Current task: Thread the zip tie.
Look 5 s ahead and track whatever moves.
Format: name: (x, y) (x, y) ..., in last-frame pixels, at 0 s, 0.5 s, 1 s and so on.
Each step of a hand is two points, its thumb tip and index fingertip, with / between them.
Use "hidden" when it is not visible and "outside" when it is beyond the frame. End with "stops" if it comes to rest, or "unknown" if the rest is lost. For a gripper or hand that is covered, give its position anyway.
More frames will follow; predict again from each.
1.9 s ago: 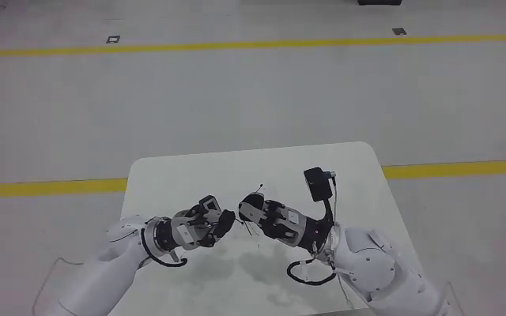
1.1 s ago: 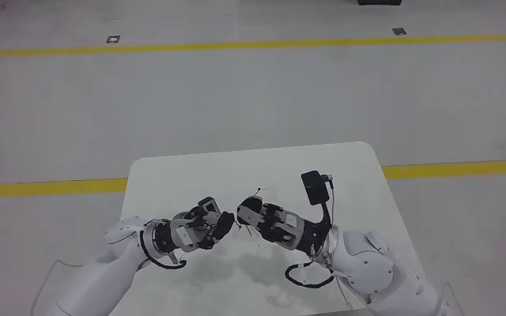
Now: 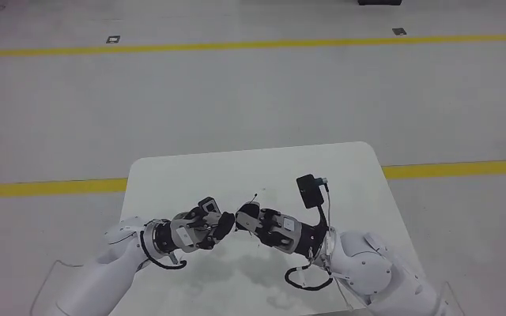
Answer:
black zip tie: (243, 210) (247, 206) (247, 201) (237, 186) (230, 177) (217, 175) (214, 169) (216, 168) (219, 169) (221, 170) (223, 171)
black zip tie: (217, 224) (218, 222) (219, 221) (211, 209) (206, 202) (201, 205) (201, 200) (204, 198) (206, 198) (209, 198) (211, 199)
hand on the left: (223, 216)/(233, 218) (223, 215)/(232, 216) (223, 215)/(232, 216) (213, 203)/(224, 204) (207, 195)/(219, 197) (203, 196)/(214, 197) (203, 189)/(214, 191) (205, 188)/(216, 189) (208, 189)/(219, 190) (211, 190)/(222, 190) (213, 191)/(224, 191)
hand on the right: (236, 216)/(239, 221) (240, 212)/(241, 217) (238, 216)/(241, 208) (250, 216)/(258, 200) (258, 216)/(268, 195) (263, 201)/(257, 200) (281, 197)/(253, 208) (280, 193)/(249, 207) (274, 188)/(246, 203) (268, 183)/(243, 198) (260, 184)/(240, 197)

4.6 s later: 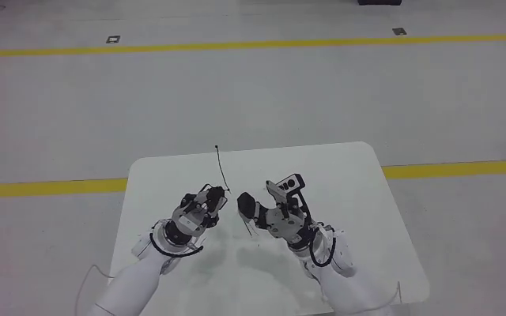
black zip tie: (221, 170) (223, 171) (225, 172) (226, 172) (227, 173) (227, 174) (229, 173) (227, 174) (232, 178) (238, 183) (238, 194)
hand on the right: (267, 182)/(242, 197) (258, 184)/(239, 197) (248, 186)/(236, 196) (241, 189)/(236, 194) (239, 191)/(236, 194) (237, 192)/(235, 195) (237, 192)/(237, 195) (237, 193)/(237, 196) (237, 196)/(238, 198) (237, 198)/(238, 200) (236, 201)/(236, 203)

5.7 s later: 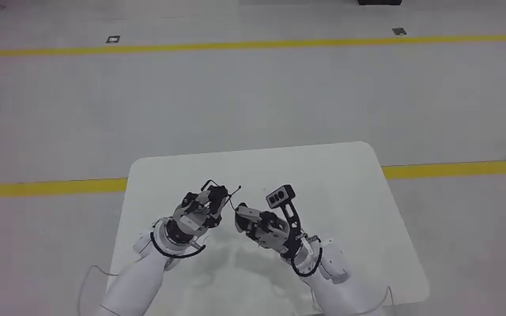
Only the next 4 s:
black zip tie: (232, 203) (234, 206) (235, 210) (240, 211) (245, 211) (245, 210) (236, 207) (221, 203) (206, 199)
black zip tie: (210, 200) (209, 200) (209, 200) (209, 200) (210, 201) (214, 202) (210, 202) (202, 201) (194, 200)
hand on the left: (213, 190)/(225, 191) (212, 191)/(225, 191) (211, 192)/(224, 191) (212, 193)/(224, 192) (214, 194)/(225, 193) (219, 198)/(228, 197) (215, 198)/(225, 197) (207, 195)/(216, 194) (198, 193)/(207, 191)
hand on the right: (236, 209)/(238, 210) (236, 210)/(238, 212) (236, 212)/(237, 214) (258, 204)/(245, 213) (288, 191)/(259, 208) (299, 186)/(275, 200) (305, 184)/(286, 197) (310, 183)/(295, 197) (314, 183)/(303, 197)

